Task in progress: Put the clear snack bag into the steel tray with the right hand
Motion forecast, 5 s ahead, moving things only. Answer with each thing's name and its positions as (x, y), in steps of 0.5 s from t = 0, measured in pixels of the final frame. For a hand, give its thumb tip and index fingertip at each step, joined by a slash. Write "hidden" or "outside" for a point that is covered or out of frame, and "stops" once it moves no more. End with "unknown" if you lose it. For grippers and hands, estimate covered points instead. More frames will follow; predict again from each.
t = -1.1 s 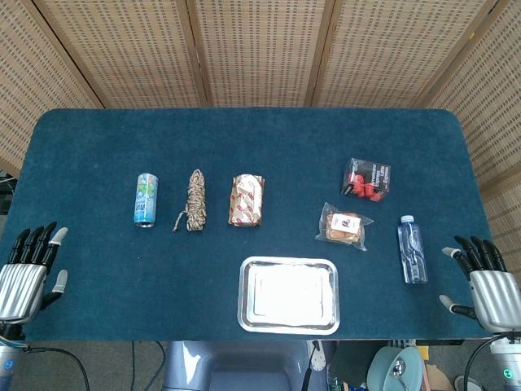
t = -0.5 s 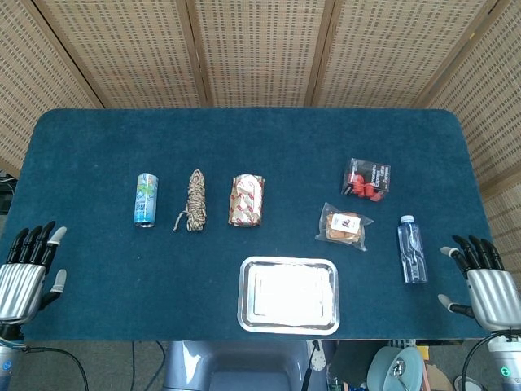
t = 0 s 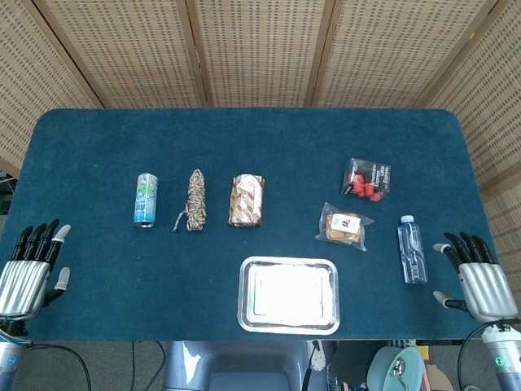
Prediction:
clear snack bag: (344, 226) (344, 226) (344, 226) (344, 226) (344, 226) (344, 226) (344, 229) (344, 232) (346, 237) (320, 246) (297, 261)
left robot hand: (66, 270)/(68, 227) (69, 268)/(72, 225) (67, 266)/(69, 223) (62, 262)/(64, 220) (60, 260)/(61, 218) (58, 260)/(60, 218) (55, 261)/(56, 218) (51, 261)/(51, 219) stops
right robot hand: (435, 293)/(435, 246) (415, 282)/(411, 233) (389, 260)/(379, 213) (374, 248)/(363, 203) (365, 248)/(353, 204) (355, 248)/(343, 206) (350, 249)/(339, 209) (347, 250)/(338, 214) (351, 253)/(341, 219) (330, 262)/(311, 228) (308, 277)/(285, 244)

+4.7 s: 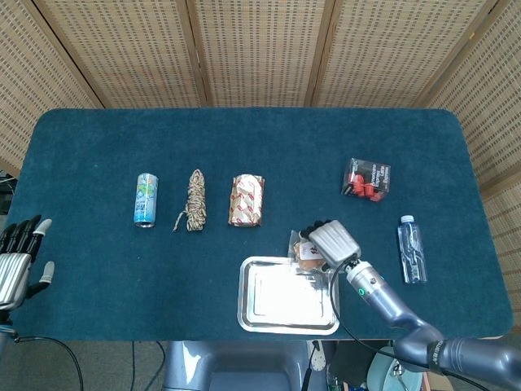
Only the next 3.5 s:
clear snack bag: (311, 253) (287, 267) (282, 282) (287, 290) (294, 290) stops
right robot hand: (320, 269)/(300, 235) (300, 283)/(275, 250) (295, 297)/(269, 265) (299, 306)/(272, 271) (306, 303)/(282, 263) (321, 272)/(303, 234) (387, 251)/(375, 205) (426, 254)/(427, 206)

